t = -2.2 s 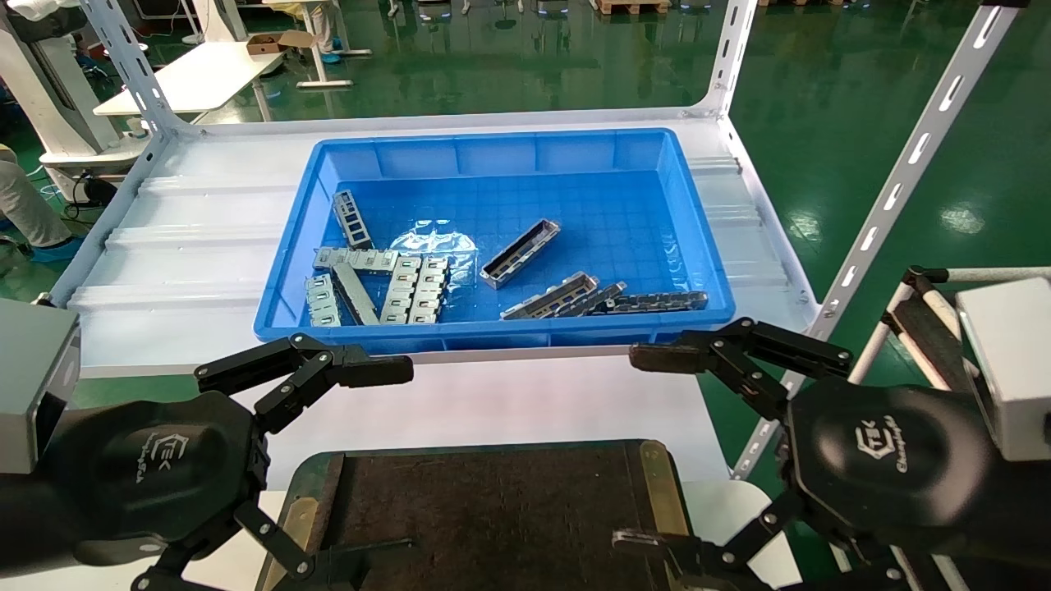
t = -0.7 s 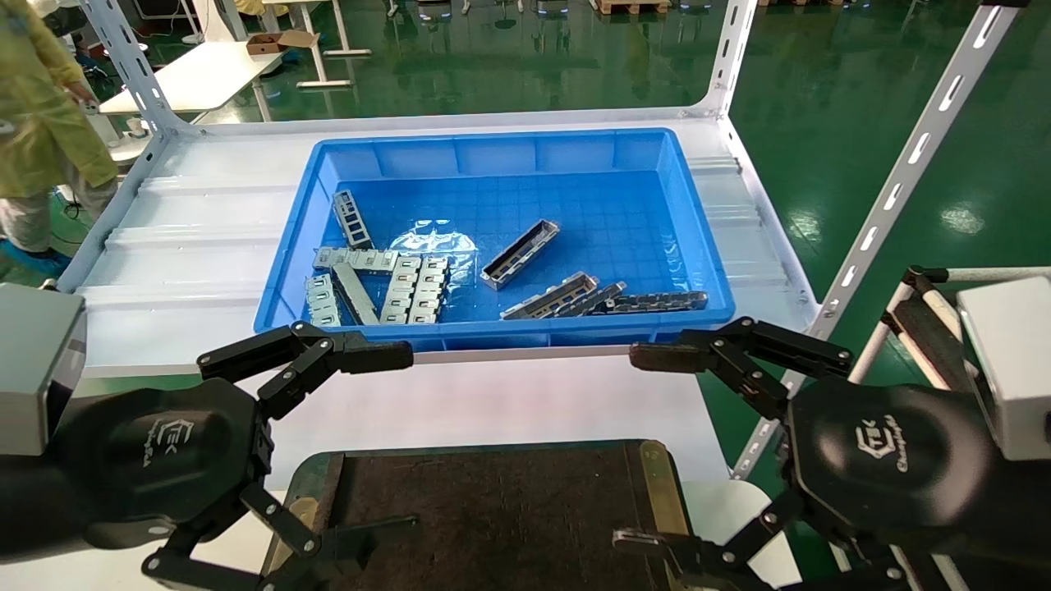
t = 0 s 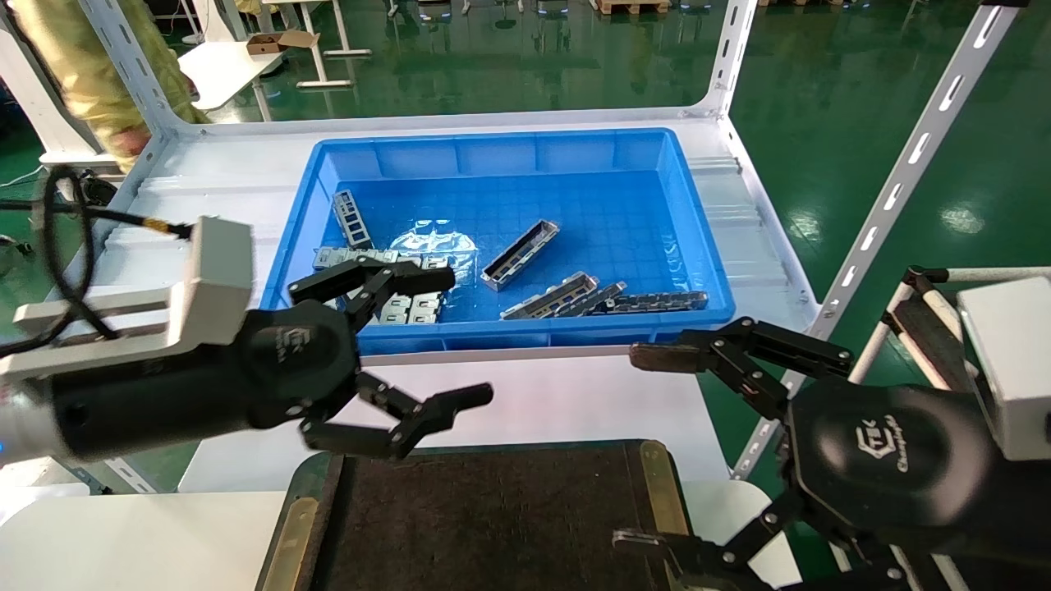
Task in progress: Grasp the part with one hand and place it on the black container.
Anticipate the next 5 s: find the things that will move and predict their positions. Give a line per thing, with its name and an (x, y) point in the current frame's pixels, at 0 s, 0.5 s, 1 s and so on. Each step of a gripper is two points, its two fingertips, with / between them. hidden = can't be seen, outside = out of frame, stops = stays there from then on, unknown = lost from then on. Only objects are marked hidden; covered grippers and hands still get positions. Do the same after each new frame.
silver metal bracket: (521, 253) (521, 253) (521, 253) (521, 253) (521, 253) (521, 253) (521, 248) (527, 221) (555, 182) (576, 217) (580, 336)
robot's left gripper: (454, 379)/(430, 281) (503, 282)/(468, 216) (528, 236)/(487, 188) (528, 244)/(486, 204) (522, 258)/(478, 222) (520, 260)/(479, 230) (514, 254)/(488, 235) (516, 221)/(503, 212) (534, 179)/(523, 168) (551, 205)/(541, 191) (563, 314)/(555, 298)
robot's right gripper: (652, 528)/(658, 382) (652, 528)/(658, 382) (652, 528)/(658, 382) (652, 528)/(658, 382) (652, 528)/(658, 382) (646, 518)/(652, 387) (631, 487)/(637, 408) (626, 456)/(628, 433) stops

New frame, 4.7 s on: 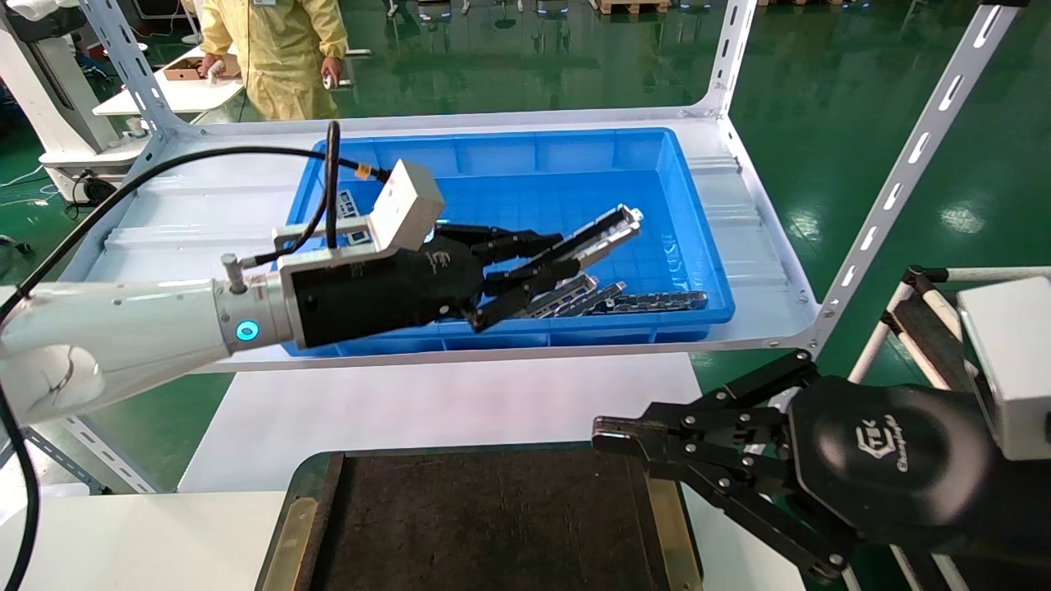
silver metal bracket: (580, 250) (580, 394) (573, 482) (557, 483) (540, 484) (533, 491) (532, 492) (538, 496) stops
robot's left gripper: (554, 243)/(545, 228) (569, 370)/(560, 353) (572, 490)/(561, 477) (552, 494)/(539, 489) (531, 485)/(519, 484) (523, 495)/(510, 496) (521, 502)/(508, 504) (526, 500)/(506, 503) (542, 482)/(505, 484) (544, 484)/(496, 470) (510, 495)/(465, 460)
robot's right gripper: (626, 448)/(626, 441) (626, 448)/(626, 441) (626, 448)/(626, 441) (626, 448)/(626, 441) (626, 448)/(626, 441) (626, 448)/(626, 441) (626, 448)/(626, 441) (626, 456)/(628, 433) (630, 484)/(636, 410) (644, 515)/(650, 389) (652, 527)/(658, 382)

